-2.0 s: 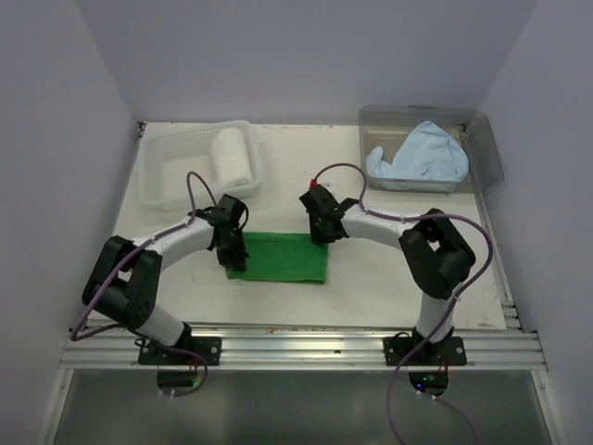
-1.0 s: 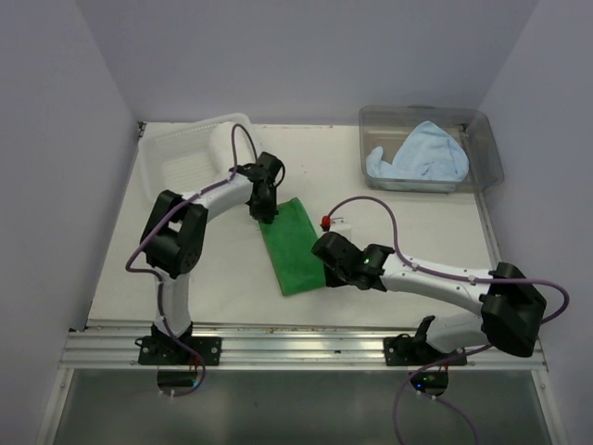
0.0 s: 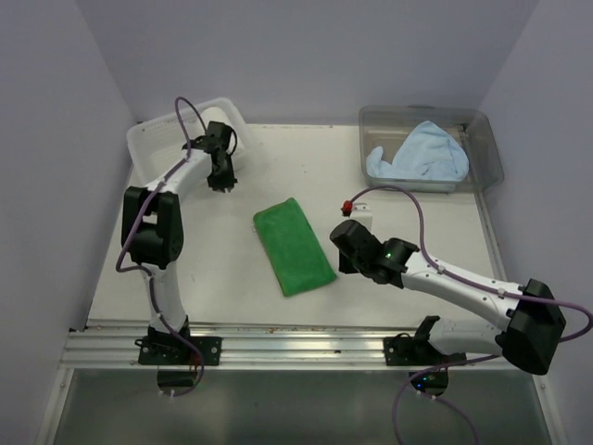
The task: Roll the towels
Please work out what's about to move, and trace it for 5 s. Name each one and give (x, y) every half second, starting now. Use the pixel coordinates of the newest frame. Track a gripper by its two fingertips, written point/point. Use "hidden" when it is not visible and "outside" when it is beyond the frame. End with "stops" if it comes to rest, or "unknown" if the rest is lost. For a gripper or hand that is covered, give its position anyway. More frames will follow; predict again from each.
green towel: (294, 247) (294, 247) (294, 247) (287, 249) (285, 252) (285, 253) (285, 253) (285, 251) (284, 244) (284, 241) (283, 239)
robot's left gripper: (227, 191)/(230, 190) (263, 242)/(267, 241) (280, 260)/(283, 259) (279, 271)/(282, 271) (271, 291)/(274, 291) (258, 285)/(272, 284) (259, 300)/(268, 299) (265, 300)/(265, 300) (270, 278)/(270, 278) (264, 259)/(264, 259) (260, 259)/(262, 258)
robot's right gripper: (341, 259)/(345, 259) (318, 253)/(321, 253) (314, 262)/(315, 262) (300, 265)/(302, 265) (304, 285)/(305, 284) (310, 287)/(321, 283) (314, 294)/(324, 291) (316, 292)/(316, 292) (309, 271)/(309, 271) (309, 252)/(309, 252) (309, 250)/(309, 250)

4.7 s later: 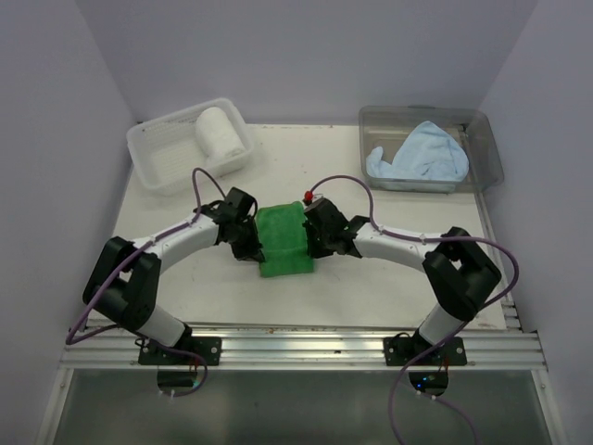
green towel: (284, 239) (283, 239) (284, 239) (284, 241) (298, 253) stops
robot's left gripper: (263, 259)/(263, 259) (250, 257)/(263, 253) (269, 253)/(273, 251) (272, 259)/(275, 258) (273, 255)/(276, 255) (267, 241)/(279, 239) (240, 230)/(252, 226) (228, 249)/(238, 244) (236, 256)/(256, 246) (250, 262)/(268, 252) (264, 255)/(265, 255)
robot's right gripper: (310, 252)/(310, 252) (304, 249)/(315, 246) (304, 243)/(305, 243) (302, 254)/(302, 254) (291, 280)/(291, 280) (290, 269)/(298, 265) (271, 283)/(283, 271) (281, 277)/(283, 275) (281, 270)/(282, 269) (278, 275)/(279, 274) (275, 277)/(282, 273)

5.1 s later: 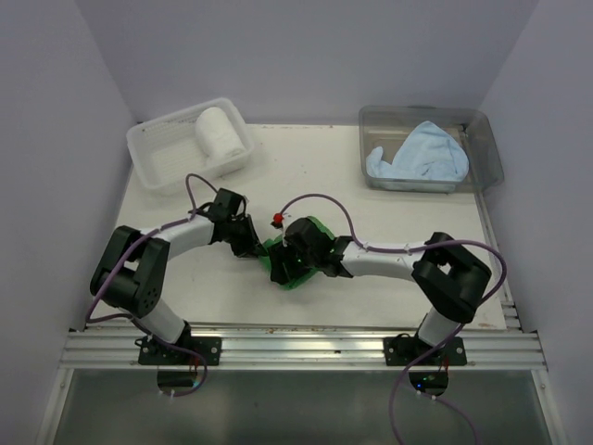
robot's left gripper: (265, 254)/(265, 254) (263, 255)/(263, 255) (263, 255)/(263, 255) (253, 253)/(270, 243) (259, 252)/(274, 243) (266, 255)/(280, 248) (272, 258)/(282, 253) (275, 258)/(280, 255) stops
robot's right gripper: (272, 278)/(287, 269) (261, 278)/(277, 262) (272, 271)/(272, 270) (280, 259)/(280, 259) (282, 263)/(282, 263) (281, 263)/(281, 263) (282, 262)/(282, 262) (288, 258)/(297, 260) (282, 269)/(297, 265) (289, 275)/(290, 275) (288, 282)/(289, 282)

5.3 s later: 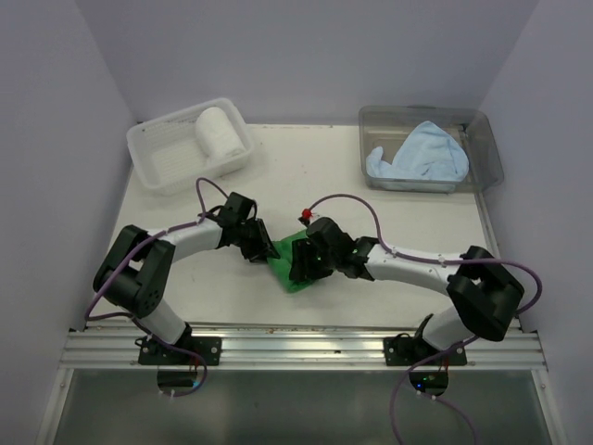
robot's left gripper: (273, 259)/(278, 257) (273, 260)/(277, 257) (272, 260)/(277, 257) (271, 259)/(278, 256) (264, 254)/(286, 242) (268, 253)/(288, 242) (274, 253)/(289, 244) (279, 257)/(292, 249) (286, 253)/(290, 251) (285, 254)/(289, 251) (280, 257)/(285, 254)
robot's right gripper: (290, 277)/(304, 274) (271, 283)/(283, 272) (274, 282)/(285, 269) (285, 272)/(289, 269) (296, 265)/(298, 265) (298, 264)/(299, 264) (295, 269)/(296, 269) (294, 270)/(295, 270) (300, 264)/(310, 264) (327, 261)/(339, 262) (334, 267)/(334, 267)

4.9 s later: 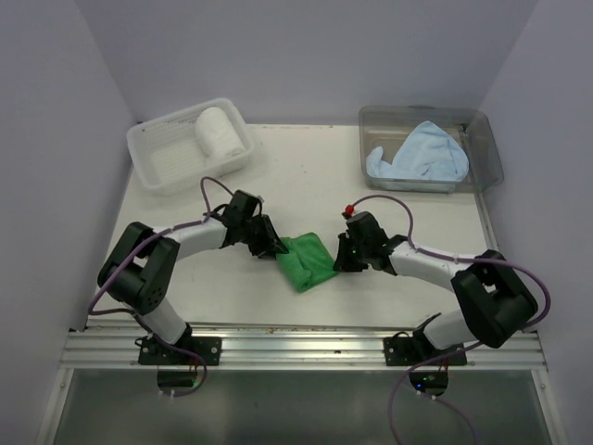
robot's left gripper: (283, 255)/(287, 252) (277, 260)/(282, 258) (278, 260)/(282, 257) (278, 260)/(282, 257) (278, 260)/(282, 257) (268, 262)/(290, 249) (270, 261)/(292, 247) (275, 260)/(291, 251) (277, 257)/(287, 251) (276, 258)/(286, 252) (270, 261)/(290, 249)
robot's right gripper: (335, 268)/(335, 268) (326, 255)/(326, 255) (314, 257)/(327, 250) (285, 282)/(293, 272) (287, 280)/(297, 267) (295, 269)/(296, 268) (293, 268)/(295, 267) (289, 269)/(290, 269) (284, 268)/(303, 260) (277, 281)/(291, 265) (287, 271)/(289, 268)

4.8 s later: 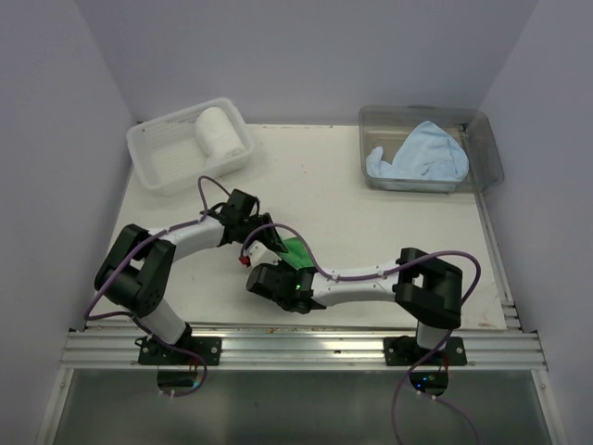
green towel: (296, 263) (295, 262) (292, 263) (290, 264) (289, 264) (289, 264) (289, 264) (289, 261) (286, 261) (285, 261) (271, 241)
robot's right gripper: (287, 273)/(290, 270) (292, 266)/(294, 264) (290, 266)/(292, 265) (291, 268)/(306, 265) (271, 270)/(290, 255) (277, 281)/(292, 263) (283, 275)/(289, 268) (290, 267)/(295, 263) (284, 269)/(289, 266) (276, 275)/(297, 263) (315, 236)/(343, 230)

